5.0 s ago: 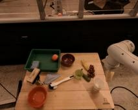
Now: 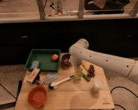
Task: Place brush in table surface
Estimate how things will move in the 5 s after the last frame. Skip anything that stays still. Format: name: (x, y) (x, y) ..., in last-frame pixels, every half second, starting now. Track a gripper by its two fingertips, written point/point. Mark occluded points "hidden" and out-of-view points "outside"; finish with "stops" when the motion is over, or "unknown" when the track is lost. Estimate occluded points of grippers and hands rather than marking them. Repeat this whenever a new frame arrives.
robot's right gripper: (77, 75)/(70, 63) (76, 76)/(68, 64) (74, 78)/(66, 66) (72, 80)/(65, 68) (71, 81)/(64, 70) (71, 83)/(64, 71) (70, 84)/(64, 73) (70, 85)/(64, 73) (69, 85)/(63, 74) (69, 85)/(63, 76) (67, 83)/(64, 78)

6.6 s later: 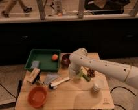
robot's right gripper: (71, 80)/(70, 79) (71, 80)/(66, 72) (70, 82)/(62, 70) (68, 84)/(60, 73) (68, 86)/(61, 75) (67, 84)/(63, 79) (65, 81)/(65, 81) (64, 81)/(64, 80) (65, 77)/(64, 76) (65, 74)/(65, 74) (66, 76)/(65, 75)

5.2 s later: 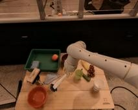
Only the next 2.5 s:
white dish brush with black bristles: (61, 80) (61, 83) (62, 86) (62, 87) (63, 88) (63, 89)
robot's right gripper: (66, 77)/(66, 76) (67, 79)/(66, 79) (67, 83)/(66, 83) (67, 86)/(66, 85) (67, 87)/(66, 86) (70, 90)/(63, 84)

